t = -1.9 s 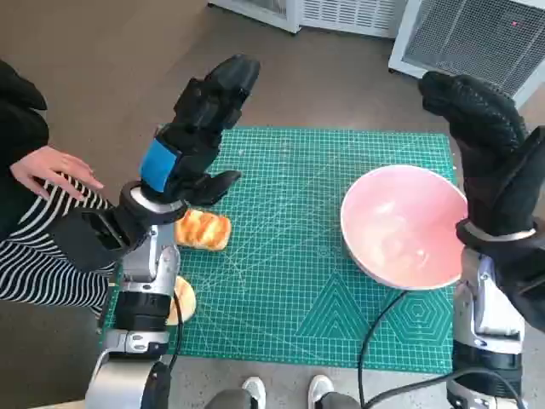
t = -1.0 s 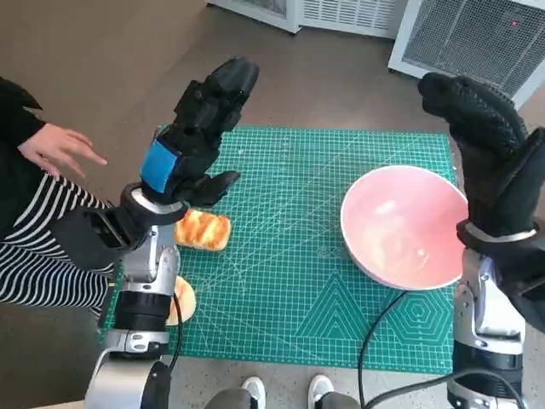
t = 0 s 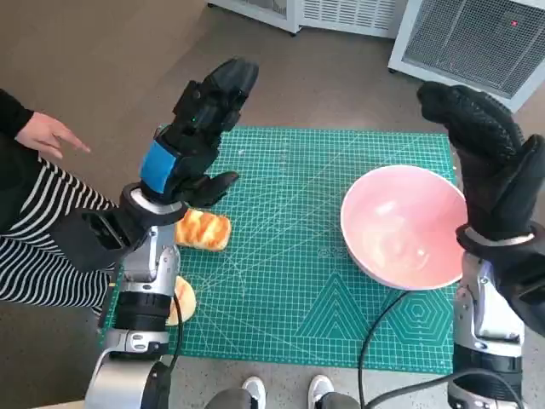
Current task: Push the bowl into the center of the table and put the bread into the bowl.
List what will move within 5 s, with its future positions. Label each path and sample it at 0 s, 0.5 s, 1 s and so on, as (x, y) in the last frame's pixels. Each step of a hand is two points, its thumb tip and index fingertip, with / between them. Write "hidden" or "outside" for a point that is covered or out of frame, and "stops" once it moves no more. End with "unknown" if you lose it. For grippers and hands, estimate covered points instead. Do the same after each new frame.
pink bowl: (409, 228) (409, 228) (409, 228) (409, 228) (409, 228) (391, 219) (367, 208) (342, 207) (322, 208) stops
left robot hand: (237, 176)/(253, 65) (234, 174)/(249, 62) (233, 174)/(247, 64) (232, 174)/(245, 65) (232, 174)/(244, 66) (223, 174)/(234, 66) (219, 176)/(227, 71) (216, 177)/(223, 71) (214, 177)/(218, 72) (214, 177)/(219, 72) (219, 177)/(226, 72)
right robot hand: (536, 137)/(422, 89) outside outside outside (543, 192)/(517, 165) (525, 165)/(481, 151) (479, 149)/(439, 139) (452, 140)/(411, 132) (427, 134)/(387, 128) (421, 131)/(381, 125) (441, 132)/(381, 116)
human hand: (61, 157)/(89, 151) (54, 158)/(82, 153) (53, 159)/(83, 153) (52, 161)/(84, 153) (51, 163)/(85, 153) (55, 161)/(88, 151) (60, 158)/(89, 148) (57, 159)/(86, 149) stops

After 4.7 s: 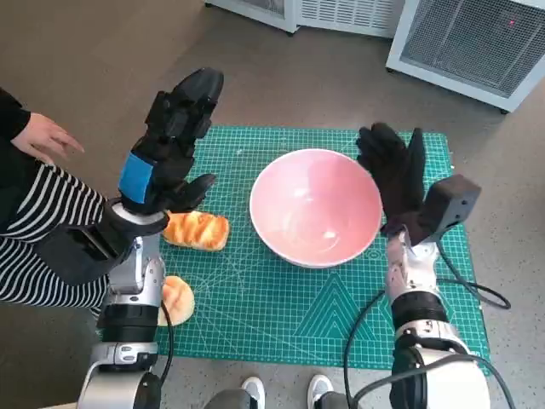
long striped bread loaf: (198, 228) (198, 228) (198, 228) (198, 228) (198, 228) (198, 228) (198, 228) (198, 228) (198, 226) (198, 223) (204, 201)
left robot hand: (214, 177)/(219, 72) (223, 177)/(230, 71) (232, 177)/(241, 70) (235, 177)/(246, 67) (211, 189)/(228, 90) (179, 205)/(205, 120) (186, 238)/(222, 168) (192, 258)/(231, 202) (195, 252)/(229, 204) (198, 245)/(228, 205) (193, 219)/(229, 180)
right robot hand: (418, 130)/(378, 124) (456, 134)/(384, 110) (495, 138)/(389, 95) (500, 146)/(388, 100) (504, 150)/(393, 104) (509, 153)/(399, 107) (506, 150)/(397, 106) (504, 149)/(395, 107) (505, 151)/(395, 109) stops
human hand: (53, 163)/(83, 151) (56, 158)/(88, 149) (59, 154)/(93, 147) (59, 154)/(94, 145) (63, 154)/(95, 143) (67, 153)/(97, 140) (65, 154)/(97, 144) (59, 158)/(91, 147) stops

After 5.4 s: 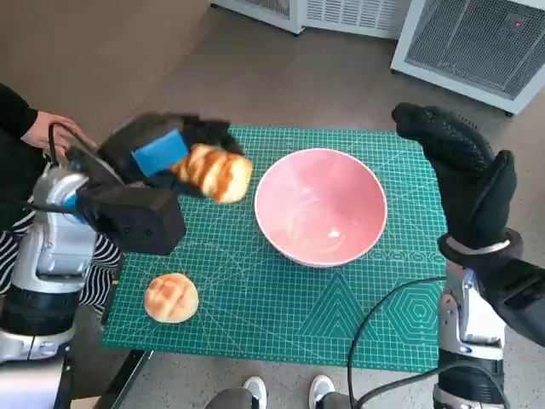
long striped bread loaf: (211, 171) (284, 158) (318, 177) (322, 200) (319, 213) (316, 219) stops
left robot hand: (201, 193)/(239, 149) (267, 177)/(314, 134) (299, 191)/(348, 160) (310, 209)/(351, 188) (292, 215)/(341, 181) (257, 211)/(327, 152) (159, 256)/(228, 191) (125, 295)/(195, 228) (129, 318)/(199, 256) (142, 331)/(209, 279) (155, 319)/(206, 286)
right robot hand: (505, 153)/(397, 111) (503, 153)/(396, 112) (505, 155)/(398, 114) (507, 156)/(401, 114) (509, 157)/(402, 114) (510, 158)/(402, 114) (510, 158)/(402, 114) (511, 156)/(402, 114) (509, 152)/(398, 111) (511, 151)/(398, 111) (517, 154)/(402, 112)
human hand: (65, 154)/(95, 145) (65, 156)/(94, 146) (60, 157)/(88, 149) (59, 156)/(85, 152) (58, 157)/(82, 154) (55, 159)/(80, 154) (64, 156)/(90, 152) stops

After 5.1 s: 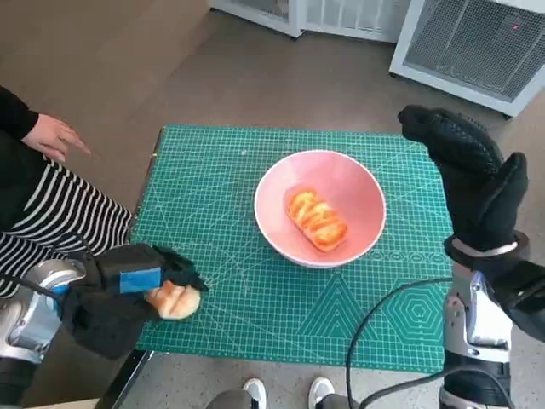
round bread bun: (174, 296) (183, 272) (208, 239) (291, 176) (339, 171) (338, 181) (338, 192) (337, 200) stops
left robot hand: (158, 317)/(206, 288) (164, 291)/(213, 264) (186, 257)/(237, 230) (269, 198)/(323, 169) (320, 189)/(375, 165) (315, 188)/(378, 157) (310, 188)/(382, 150) (303, 184)/(377, 132) (290, 165)/(337, 73) (268, 149)/(278, 28) (252, 166)/(267, 51)
right robot hand: (518, 154)/(403, 112) (517, 154)/(404, 112) (517, 154)/(405, 112) (516, 155)/(405, 113) (517, 159)/(409, 117) (520, 159)/(412, 116) (523, 159)/(415, 115) (527, 155)/(418, 111) (533, 140)/(419, 96) (524, 113)/(409, 68) (517, 115)/(407, 71)

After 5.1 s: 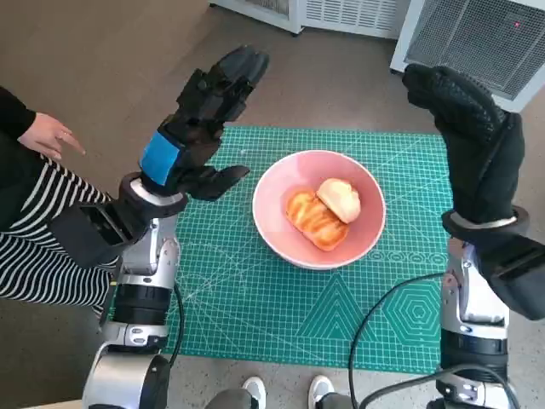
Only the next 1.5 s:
left robot hand: (249, 170)/(265, 55) (257, 170)/(274, 53) (265, 170)/(284, 51) (265, 170)/(284, 50)

